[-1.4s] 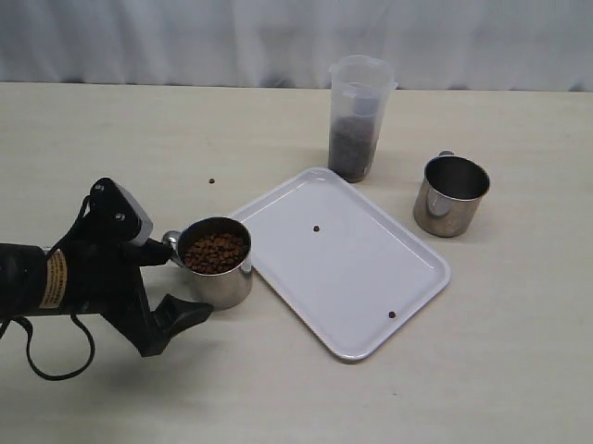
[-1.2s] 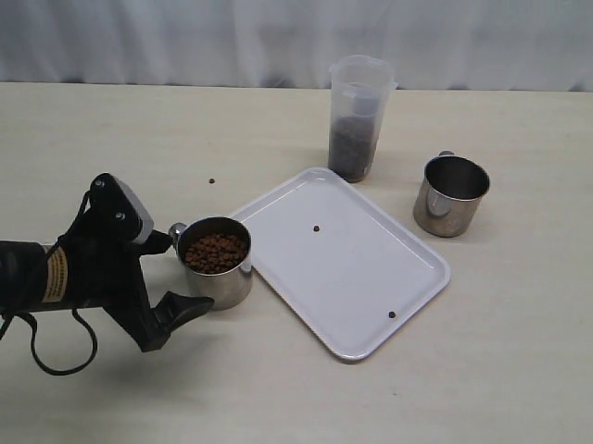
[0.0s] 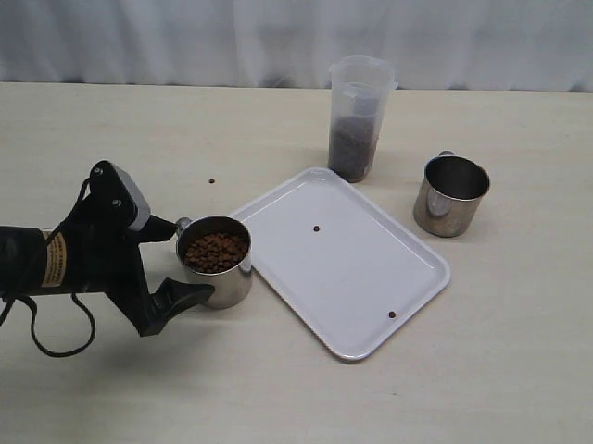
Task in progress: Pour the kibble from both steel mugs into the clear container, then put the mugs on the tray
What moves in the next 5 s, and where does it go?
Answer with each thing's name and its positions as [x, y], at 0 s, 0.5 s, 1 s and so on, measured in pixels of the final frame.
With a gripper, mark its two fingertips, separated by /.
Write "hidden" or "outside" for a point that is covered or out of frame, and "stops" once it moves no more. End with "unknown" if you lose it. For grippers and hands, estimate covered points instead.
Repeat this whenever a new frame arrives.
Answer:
steel mug: [216, 261] [209, 250] [203, 240] [187, 204] [178, 121] [185, 96] [203, 112] [221, 128] [274, 49] [328, 43] [341, 36]
robot's left gripper: [181, 242]/[207, 286] [206, 237]/[225, 283] [228, 228]/[245, 272] [197, 195]/[219, 228] [144, 103]/[183, 132] [194, 127]/[226, 164] [222, 137]/[252, 178] [205, 97]/[237, 141] [257, 16]/[285, 62] [305, 2]/[324, 50] outside/[325, 33]

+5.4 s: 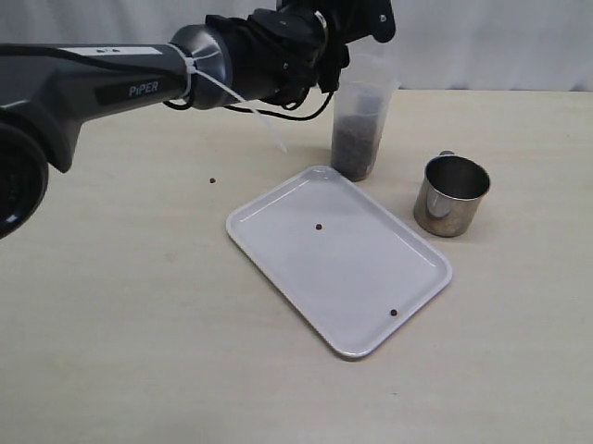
steel mug: [352, 30] [358, 26] [361, 20] [358, 22] [357, 22] [359, 21] [362, 17] [360, 15] [360, 15] [365, 18] [362, 20]
robot's left gripper: outside/[336, 27] outside/[339, 44] outside/[342, 28] outside/[335, 32] outside/[337, 32] outside/[342, 28] outside/[344, 14] outside/[340, 11] outside/[345, 11] outside/[356, 11] outside/[353, 9]

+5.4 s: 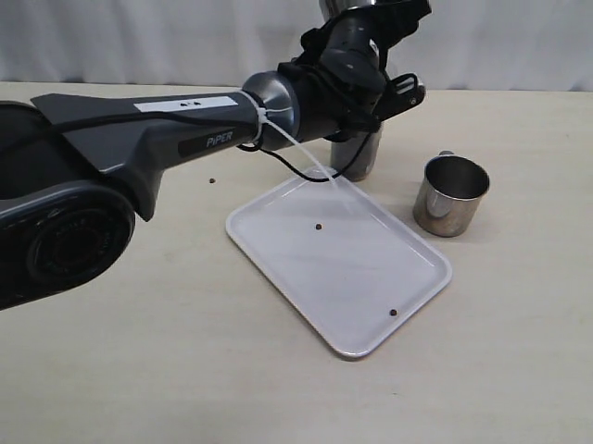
steel mug: [359, 22] [360, 22] [358, 22] [342, 17] [291, 47] [270, 106] [280, 161] [280, 188] [280, 196] [284, 201] [296, 201]
robot's left gripper: [387, 1]/[344, 26] [396, 1]/[348, 23] outside/[334, 12] outside/[319, 13] [265, 5]/[253, 57] [292, 114]/[275, 159] [302, 153]/[305, 185] [297, 185]/[300, 214] [299, 189]/[301, 220] [303, 190]/[302, 224] [305, 143]/[303, 182]

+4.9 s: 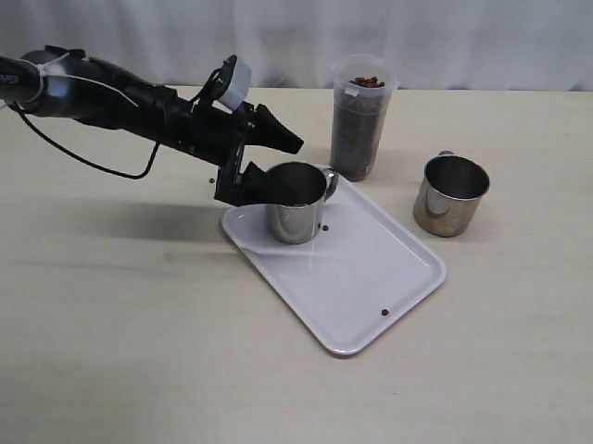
robot's left gripper: [305, 151]/[303, 190] [241, 93]/[242, 95] outside outside outside outside outside outside outside stops

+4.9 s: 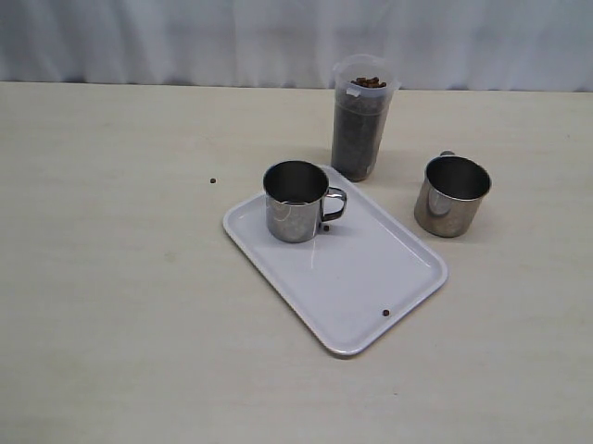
steel mug: [451, 195] [451, 195] [451, 195] [450, 195] [448, 195] [448, 194] [431, 206] [395, 230] [382, 248] stops
robot's right gripper: outside outside outside [474, 198]/[533, 183] [428, 189]/[476, 172] [422, 189]/[464, 175] [429, 181]/[472, 164] [373, 246]/[396, 208] [360, 257]/[382, 215] [408, 192]/[451, 163] [585, 217]/[590, 216]

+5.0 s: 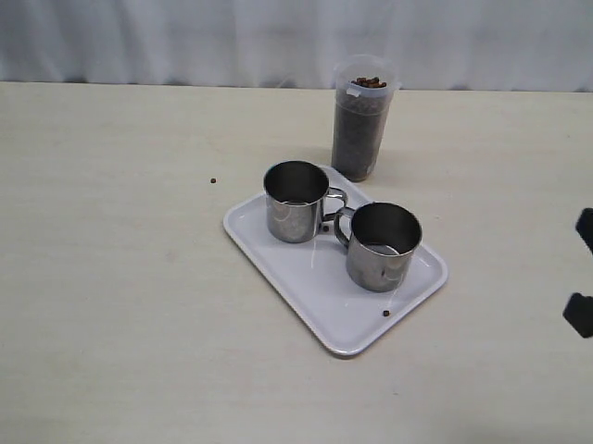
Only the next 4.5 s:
robot's right gripper: [585, 217]/[590, 216] outside outside outside outside outside stops

